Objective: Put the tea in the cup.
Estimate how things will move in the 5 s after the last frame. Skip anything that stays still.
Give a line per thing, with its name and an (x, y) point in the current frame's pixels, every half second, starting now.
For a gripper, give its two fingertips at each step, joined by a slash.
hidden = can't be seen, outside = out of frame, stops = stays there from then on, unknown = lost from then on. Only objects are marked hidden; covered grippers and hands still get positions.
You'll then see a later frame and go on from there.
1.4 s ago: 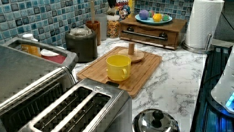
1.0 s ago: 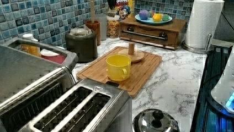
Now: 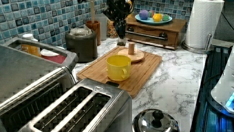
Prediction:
tea bag: (121, 42) (122, 53) (118, 53) hidden hidden hidden hidden hidden hidden hidden hidden
black robot gripper: (122, 39)/(124, 37) (122, 50)/(125, 48) (118, 50)/(121, 48) (117, 52)/(125, 48) (116, 54)/(128, 47) (116, 55)/(131, 47) (118, 57)/(132, 49) stops

